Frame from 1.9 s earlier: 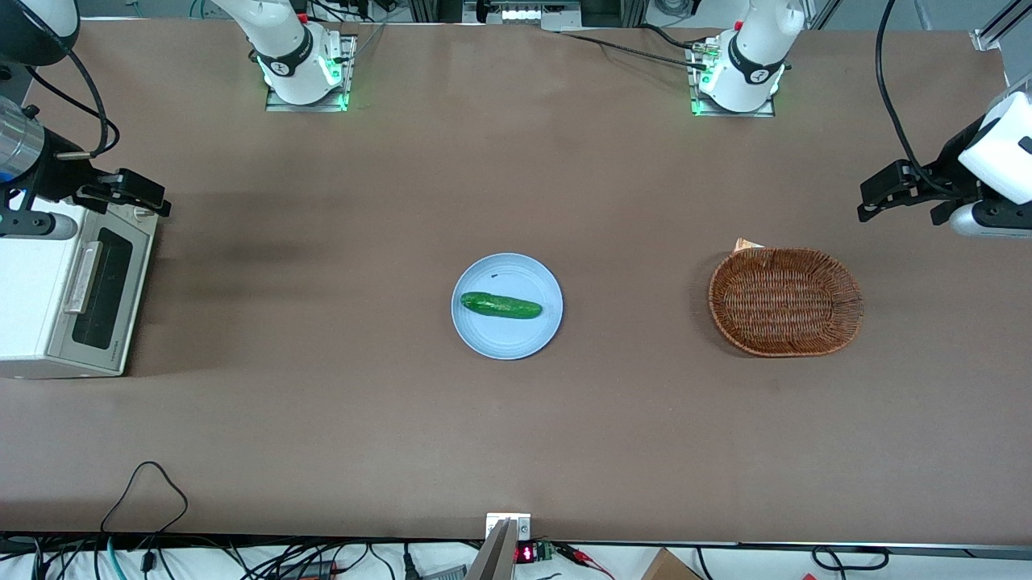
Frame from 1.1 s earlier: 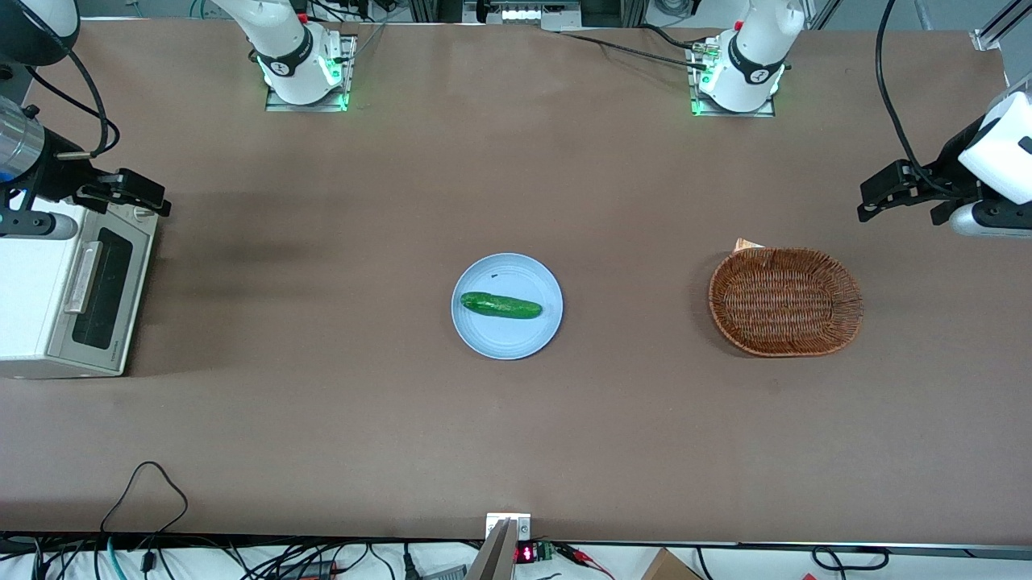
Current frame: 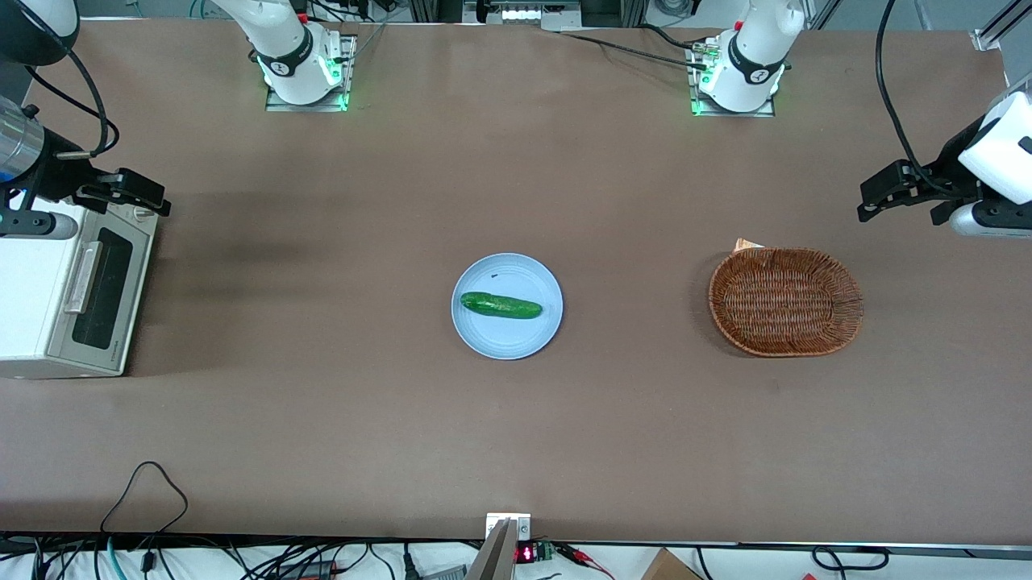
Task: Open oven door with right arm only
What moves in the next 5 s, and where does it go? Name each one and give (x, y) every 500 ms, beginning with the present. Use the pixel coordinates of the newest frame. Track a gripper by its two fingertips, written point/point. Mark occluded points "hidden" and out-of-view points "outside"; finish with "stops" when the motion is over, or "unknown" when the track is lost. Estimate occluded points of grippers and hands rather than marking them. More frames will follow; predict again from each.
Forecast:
left gripper: (169, 205)/(166, 214) (169, 205)/(166, 214) (159, 206)/(156, 215) (147, 205)/(144, 214) (147, 203)/(144, 212) (134, 197)/(132, 207) (114, 203)/(113, 214) (79, 261)/(77, 271) (81, 274)/(79, 284) stops

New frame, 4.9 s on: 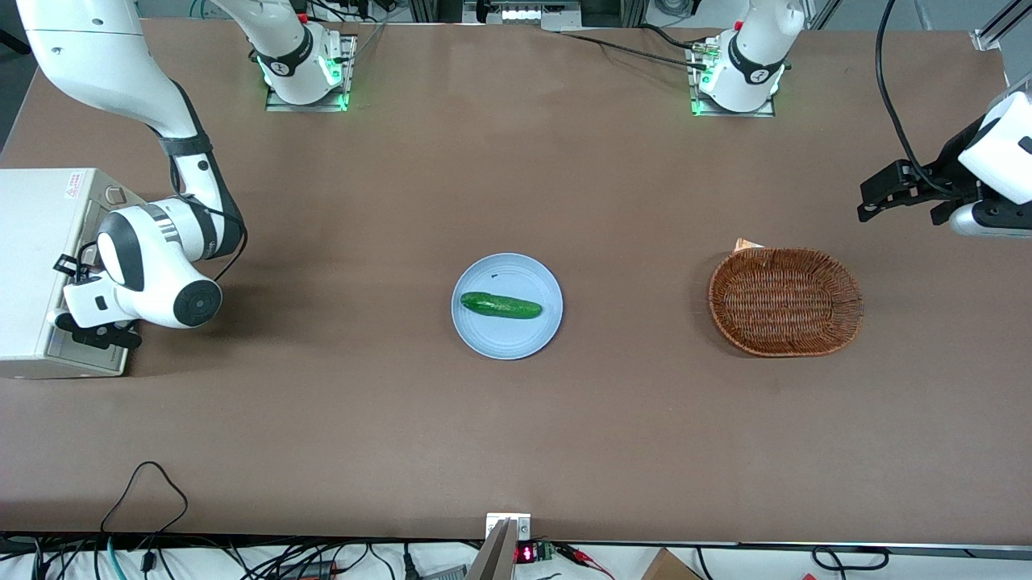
toaster oven door: (100, 290) (109, 289) (118, 289) (133, 291) (150, 294) (163, 299) stops
left gripper: (84, 274)/(82, 284) (100, 275)/(98, 284) (116, 275)/(115, 285) (145, 282)/(143, 291) (177, 289)/(175, 299) (199, 297)/(197, 307) (206, 300)/(205, 310) (219, 303)/(217, 314) (249, 311)/(246, 324) (204, 279)/(201, 290) (153, 240)/(150, 250)

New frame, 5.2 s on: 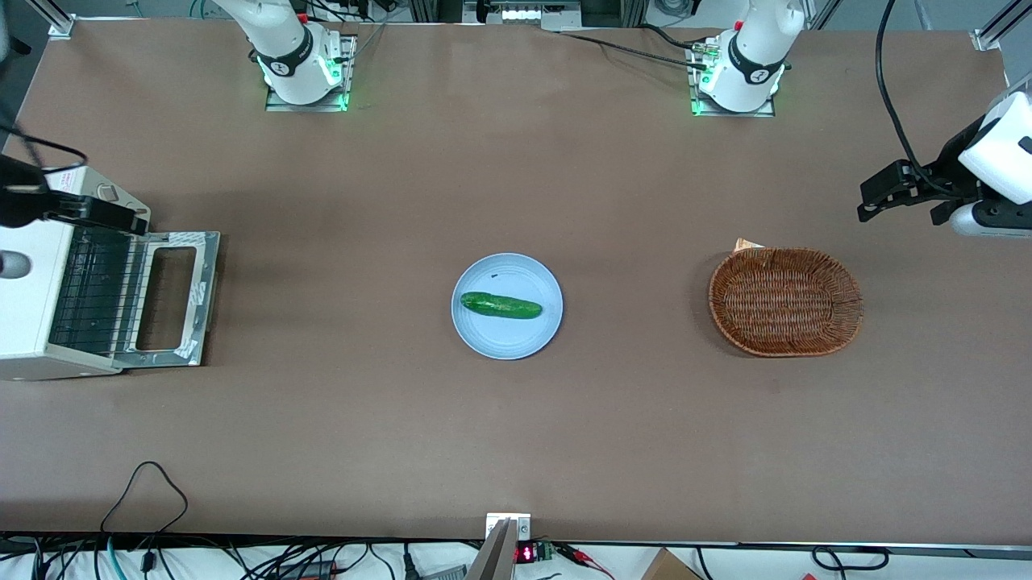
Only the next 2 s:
left gripper: (147, 222)/(144, 232) (182, 219)/(177, 229) (184, 207)/(179, 218) stops

